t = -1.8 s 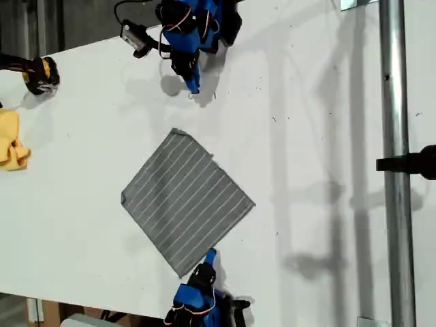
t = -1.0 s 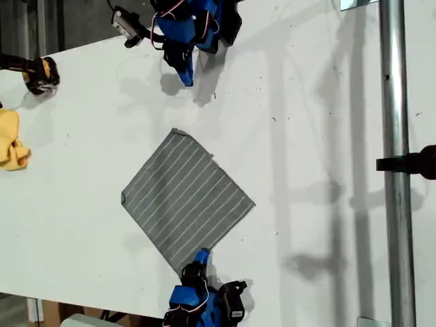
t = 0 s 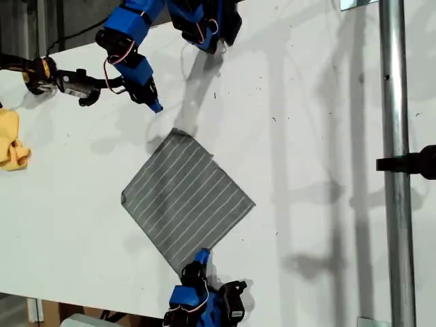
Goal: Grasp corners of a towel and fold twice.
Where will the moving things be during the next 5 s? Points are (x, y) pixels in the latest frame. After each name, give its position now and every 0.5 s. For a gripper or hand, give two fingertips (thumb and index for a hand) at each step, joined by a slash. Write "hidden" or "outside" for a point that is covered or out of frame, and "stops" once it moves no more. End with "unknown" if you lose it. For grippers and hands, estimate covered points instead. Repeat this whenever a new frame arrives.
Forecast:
robot's left gripper: (206, 247)/(206, 247) (206, 247)/(206, 247) (206, 247)/(206, 247) (206, 247)/(206, 247) (206, 247)/(206, 247) (206, 247)/(206, 247) (206, 247)/(206, 247) (206, 247)/(206, 247) (206, 247)/(206, 247) (202, 245)/(202, 245) (196, 240)/(196, 240)
robot's right gripper: (154, 105)/(154, 105) (150, 120)/(150, 120) (152, 120)/(154, 125) (154, 120)/(165, 138) (160, 129)/(173, 145) (166, 129)/(179, 143) (169, 128)/(181, 141) (169, 126)/(180, 137) (170, 129)/(170, 130) stops

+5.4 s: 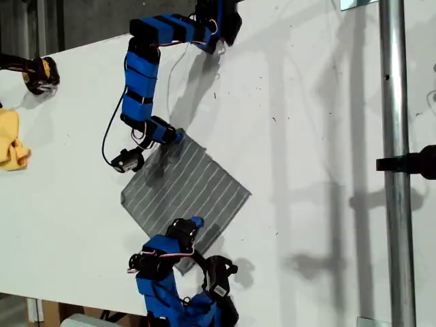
gray striped towel: (185, 199) (185, 199) (185, 199) (185, 199) (185, 199) (185, 199) (184, 199) (183, 199) (182, 199) (185, 189) (189, 180)
robot's left gripper: (202, 215)/(202, 215) (209, 203)/(209, 203) (217, 203)/(203, 219) (225, 201)/(210, 219) (229, 198)/(220, 218) (232, 197)/(227, 217) (236, 197)/(233, 214) (238, 195)/(236, 205) (237, 195)/(237, 195) (238, 189)/(238, 189) (250, 183)/(250, 183)
robot's right gripper: (171, 130)/(171, 130) (171, 130)/(171, 130) (171, 130)/(171, 131) (171, 130)/(171, 131) (171, 130)/(171, 131) (171, 130)/(171, 131) (171, 130)/(171, 131) (171, 130)/(171, 130) (171, 130)/(172, 131) (167, 126)/(167, 126) (169, 110)/(169, 110)

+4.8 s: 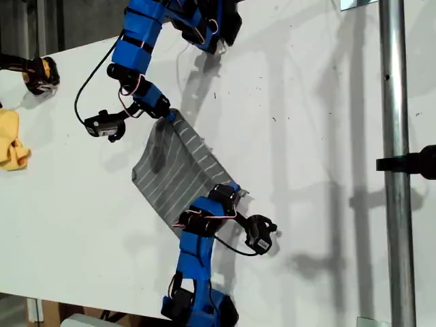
gray striped towel: (187, 180) (191, 181) (183, 193) (165, 192) (156, 197) (161, 197) (165, 198) stops
human hand: outside outside outside (425, 60)/(413, 70) (421, 68)/(411, 80) (423, 65)/(413, 75) (425, 62)/(416, 71) (420, 69)/(412, 75) (410, 86)/(401, 88) (410, 80)/(397, 79) (411, 71)/(399, 67)
robot's left gripper: (244, 186)/(244, 186) (245, 184)/(245, 184) (209, 195)/(208, 195) (181, 212)/(181, 213) (165, 223)/(165, 223) (177, 224)/(177, 224) (191, 222)/(191, 223) (195, 225)/(195, 225) (196, 222)/(196, 222) (198, 221)/(198, 222) (192, 227)/(188, 259)
robot's right gripper: (164, 113)/(165, 113) (160, 120)/(160, 120) (141, 147)/(141, 147) (115, 157)/(115, 158) (105, 165)/(106, 165) (123, 158)/(123, 158) (143, 151)/(143, 151) (147, 147)/(147, 147) (133, 146)/(133, 147) (137, 140)/(137, 140) (130, 133)/(133, 148)

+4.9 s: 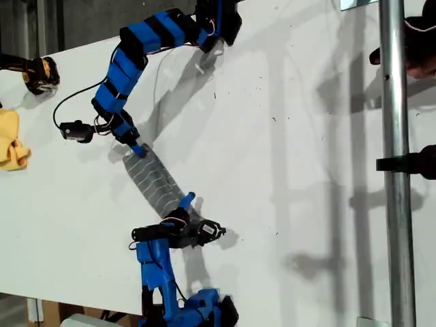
human hand: (411, 71)/(399, 67) outside outside outside (416, 36)/(406, 50) (413, 84)/(401, 87) (411, 97)/(398, 92) (411, 85)/(398, 81) (410, 95)/(395, 91) (416, 86)/(403, 92) (423, 76)/(413, 89)
robot's left gripper: (195, 227)/(190, 257) (182, 243)/(184, 267) (189, 245)/(192, 250) (192, 240)/(192, 242) (196, 241)/(198, 247) (198, 241)/(200, 247) stops
robot's right gripper: (133, 133)/(135, 147) (117, 113)/(117, 131) (144, 84)/(140, 99) (153, 82)/(149, 99) (127, 121)/(133, 140) (136, 145)/(140, 161) (138, 150)/(140, 165) (130, 141)/(133, 158) (133, 140)/(136, 157) (141, 149)/(145, 163) (150, 155)/(151, 156)

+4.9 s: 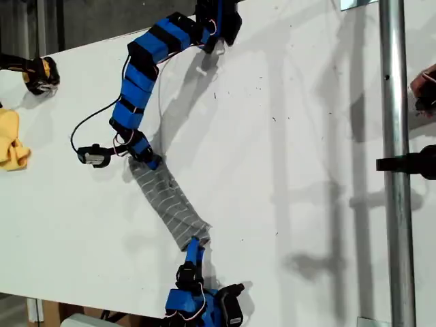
gray striped towel: (169, 200) (177, 180) (185, 159) (193, 142) (197, 150) (195, 160) (193, 167) stops
robot's left gripper: (200, 242)/(202, 249) (200, 242)/(202, 249) (200, 242)/(202, 249) (199, 242)/(201, 248) (199, 242)/(201, 248) (199, 242)/(201, 248) (199, 242)/(201, 248) (199, 242)/(202, 248) (199, 241)/(203, 249) (203, 238)/(203, 240) (202, 246)/(203, 247)
robot's right gripper: (149, 155)/(151, 161) (151, 141)/(151, 142) (167, 110)/(167, 110) (191, 91)/(191, 91) (191, 109)/(190, 110) (181, 144)/(181, 145) (190, 169)/(190, 169) (187, 177)/(191, 195) (149, 161)/(150, 173) (189, 96)/(189, 96) (206, 84)/(204, 90)

